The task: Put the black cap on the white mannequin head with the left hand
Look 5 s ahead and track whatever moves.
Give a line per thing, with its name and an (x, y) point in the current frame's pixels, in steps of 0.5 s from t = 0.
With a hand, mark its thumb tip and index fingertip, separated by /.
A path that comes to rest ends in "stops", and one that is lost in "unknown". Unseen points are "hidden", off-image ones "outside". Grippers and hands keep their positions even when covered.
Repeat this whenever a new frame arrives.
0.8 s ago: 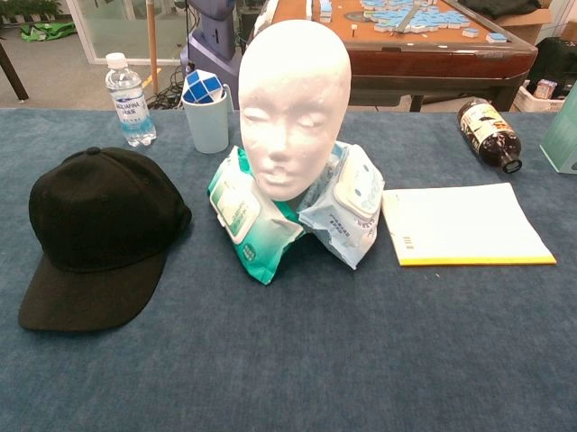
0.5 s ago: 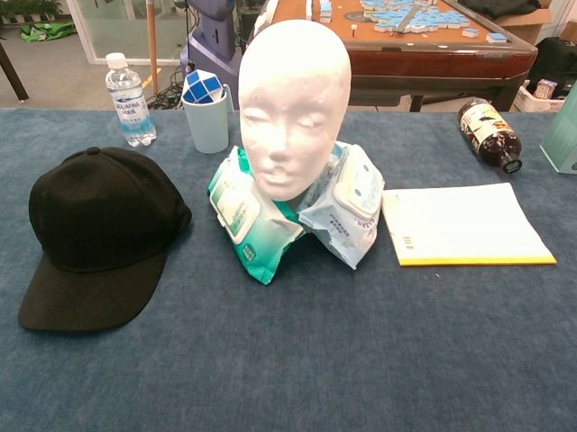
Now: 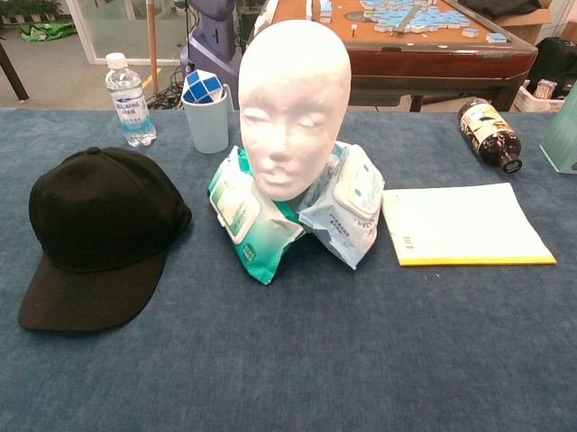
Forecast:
black baseball cap: (102, 238) (102, 238) (102, 238) (102, 238) (102, 238) (102, 236) (111, 212) (115, 188) (117, 173) (119, 161) (111, 150)
five-fingered robot hand: outside outside (32, 344)/(12, 311) (46, 343)/(28, 313) (57, 341)/(41, 312) (60, 335)/(42, 307) (65, 300)/(64, 259) (67, 264)/(64, 219) (65, 234)/(63, 197) (61, 211)/(63, 183) (52, 184)/(57, 161)

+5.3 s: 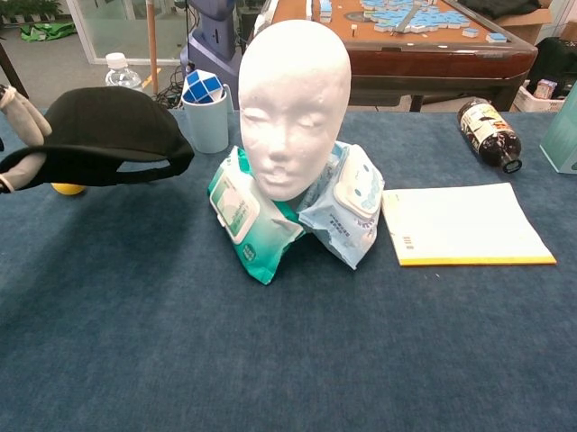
black baseball cap: (101, 139) (95, 121) (123, 60) (182, 13) (247, 5) (286, 26) (293, 62) (289, 93) stops
five-fingered robot hand: (42, 157)/(48, 133) (33, 72)/(34, 44) (48, 7)/(52, 0) outside outside outside (271, 99)/(270, 82) (231, 183)/(252, 126) (137, 225)/(183, 106) (0, 239)/(35, 120) outside

